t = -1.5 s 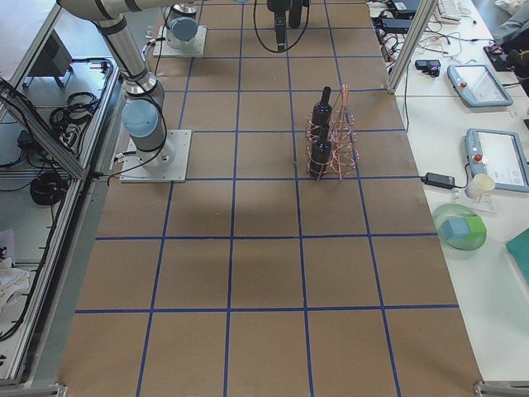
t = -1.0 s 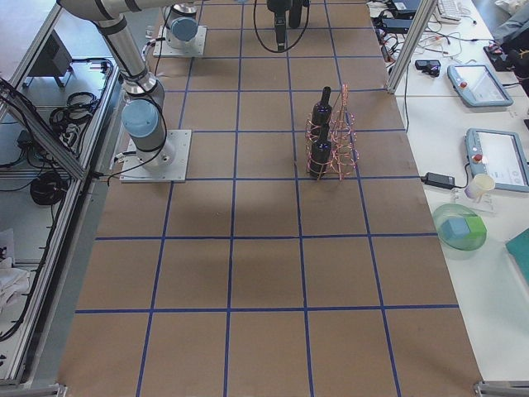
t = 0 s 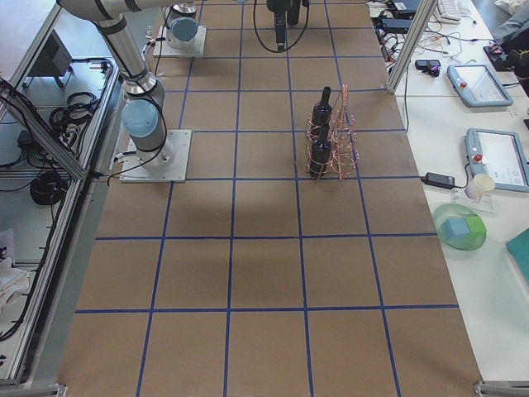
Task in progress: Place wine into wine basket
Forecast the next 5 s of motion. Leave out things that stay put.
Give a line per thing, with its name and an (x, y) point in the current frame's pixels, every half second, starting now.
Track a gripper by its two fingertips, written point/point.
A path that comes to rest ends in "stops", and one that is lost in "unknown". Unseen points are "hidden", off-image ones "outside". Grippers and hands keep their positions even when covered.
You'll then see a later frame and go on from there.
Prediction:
dark wine bottle: (293, 8) (287, 18) (281, 27) (273, 38) (263, 51) (260, 56) (257, 61) (255, 64) (253, 65) stops
robot's left gripper: outside outside outside (271, 14)/(272, 18) (262, 25)/(263, 29) (259, 32)/(260, 36) (257, 37)/(258, 41) (253, 41)/(254, 45) (252, 42)/(253, 46) (251, 42)/(252, 46) (252, 36)/(254, 45)

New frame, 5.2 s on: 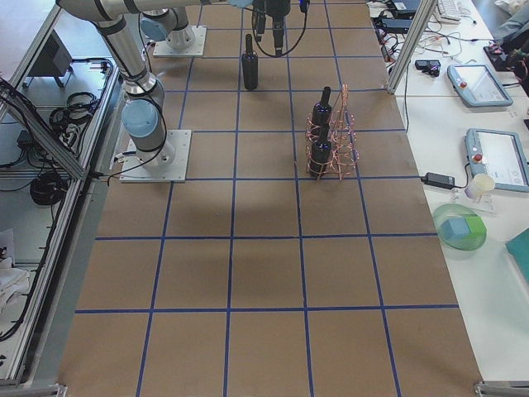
dark wine bottle: (250, 67) (250, 67) (250, 67) (250, 67) (250, 67) (250, 67) (251, 66) (255, 63) (259, 63) (269, 80) (278, 98)
robot's left gripper: (256, 30)/(258, 41) (272, 3)/(276, 14) outside outside outside outside outside outside outside stops
robot's right gripper: (279, 40)/(279, 56) (275, 37)/(275, 52) (271, 26)/(271, 40) (265, 20)/(266, 34) (254, 32)/(255, 44) (250, 38)/(250, 49) (249, 41)/(248, 48) (251, 40)/(250, 45) (259, 36)/(258, 41) (268, 55)/(268, 61) (287, 75)/(287, 81)

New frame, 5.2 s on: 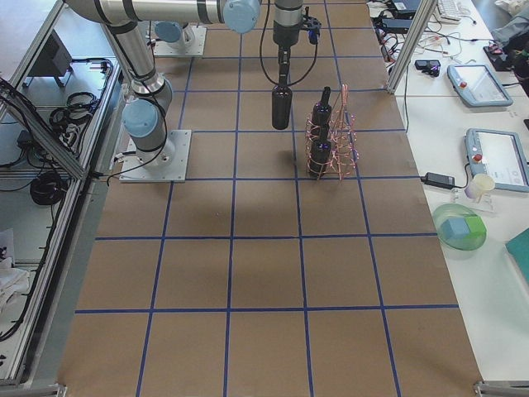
dark wine bottle: (282, 104) (299, 107) (317, 109) (325, 113) (323, 117) (322, 122) (321, 125) (320, 129) stops
robot's right gripper: (301, 73)/(301, 79) (326, 71)/(327, 77) (330, 79)/(331, 85) (328, 84)/(328, 91) (328, 87)/(329, 94) (326, 89)/(326, 95) (324, 88)/(325, 97) (323, 79)/(326, 97) (305, 53)/(308, 70) (294, 39)/(296, 56) (289, 41)/(291, 57)

